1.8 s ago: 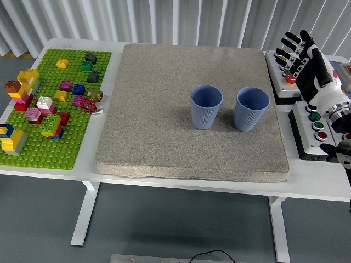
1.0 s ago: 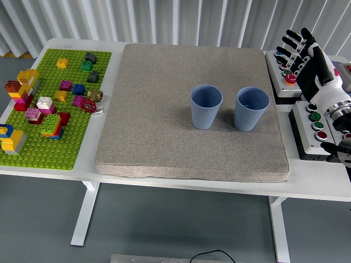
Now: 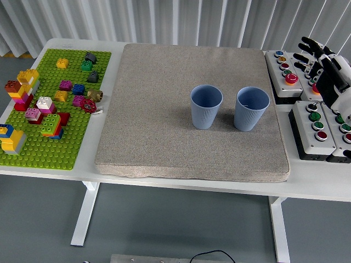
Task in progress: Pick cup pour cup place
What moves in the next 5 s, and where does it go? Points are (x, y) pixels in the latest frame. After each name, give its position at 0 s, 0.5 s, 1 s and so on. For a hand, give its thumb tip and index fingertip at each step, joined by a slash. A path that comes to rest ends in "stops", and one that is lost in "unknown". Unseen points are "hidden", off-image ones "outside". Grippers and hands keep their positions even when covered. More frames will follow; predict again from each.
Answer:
right robot hand: (317, 51)/(303, 39) (279, 106)/(286, 77) (271, 119)/(280, 85) (271, 120)/(283, 85) (270, 125)/(282, 92) (263, 132)/(274, 101) (253, 135)/(266, 105) (250, 132)/(263, 104) (246, 127)/(259, 100) (242, 123)/(255, 99) (238, 122)/(252, 98)
human hand on the right: outside outside (333, 41)/(338, 43) (309, 47)/(313, 49) (270, 47)/(273, 51) (256, 34)/(258, 38) (259, 20)/(258, 24) (266, 22)/(264, 27) (264, 25)/(262, 28) (262, 26)/(260, 29) (261, 26)/(260, 29)

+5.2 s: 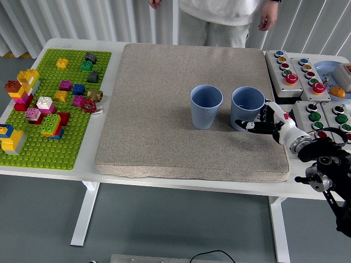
blue ribbed cup: (247, 108) (246, 108) (245, 108) (246, 107) (244, 106) (244, 102) (244, 94) (244, 86) (239, 79) (242, 76) (241, 74)
right robot hand: (236, 121)/(251, 98) (234, 119)/(248, 95) (232, 118)/(245, 95) (233, 116)/(243, 95) (231, 115)/(242, 94) (232, 112)/(241, 89) (233, 106)/(242, 80) (233, 99)/(241, 71) (228, 93)/(236, 63) (232, 90)/(239, 60) (233, 90)/(238, 58)
human hand on the right: (261, 26)/(260, 30) (260, 26)/(259, 30) (261, 26)/(260, 30) (261, 26)/(259, 30) (261, 26)/(259, 30) (260, 26)/(259, 30) (255, 23)/(256, 26) (246, 9)/(251, 10) outside outside outside

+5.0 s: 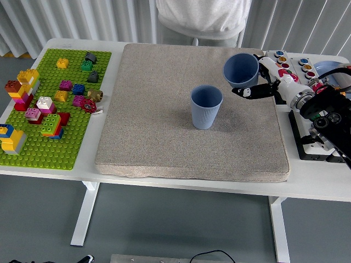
blue ribbed cup: (241, 74) (240, 73) (238, 75) (237, 76) (238, 76) (237, 74) (234, 75) (234, 74) (236, 71) stops
right robot hand: (233, 90)/(238, 58) (232, 90)/(236, 57) (230, 92)/(232, 58) (230, 94)/(230, 60) (231, 95)/(229, 59) (230, 93)/(227, 57) (228, 93)/(223, 58) (229, 91)/(222, 56) (232, 88)/(223, 53) (233, 86)/(223, 51) (233, 86)/(221, 51)

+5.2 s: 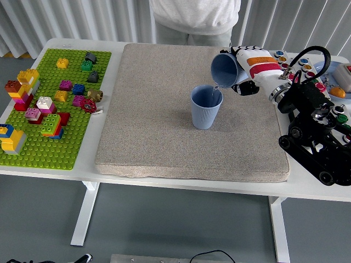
blue ribbed cup: (234, 70) (234, 70) (234, 66) (235, 64) (235, 62) (234, 64) (235, 65) (236, 63) (235, 67) (236, 71) (241, 83)
right robot hand: (233, 86)/(220, 51) (233, 85)/(219, 51) (235, 82)/(220, 47) (236, 79)/(220, 44) (236, 78)/(220, 42) (236, 80)/(220, 44) (237, 81)/(221, 45) (237, 80)/(223, 44) (231, 84)/(224, 48) (227, 86)/(231, 54) (229, 94)/(238, 68)

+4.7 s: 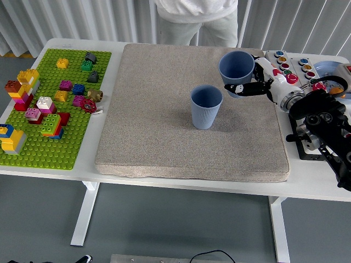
blue ribbed cup: (237, 73) (243, 90) (243, 104) (241, 103) (241, 106) (241, 107) (245, 108) (250, 108) stops
right robot hand: (226, 87)/(234, 57) (230, 99)/(241, 76) (230, 111)/(241, 91) (229, 112)/(239, 90) (228, 111)/(239, 86) (228, 110)/(240, 82) (233, 109)/(246, 81) (239, 107)/(251, 78) (239, 102)/(251, 72) (240, 96)/(251, 65) (247, 70)/(258, 36)

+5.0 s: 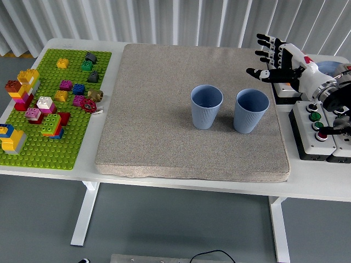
right robot hand: (247, 70)/(258, 36) (269, 26)/(281, 0) (268, 30)/(280, 0) (273, 20)/(286, 0) (271, 20)/(283, 0) (308, 15)/(319, 0) outside outside outside outside outside

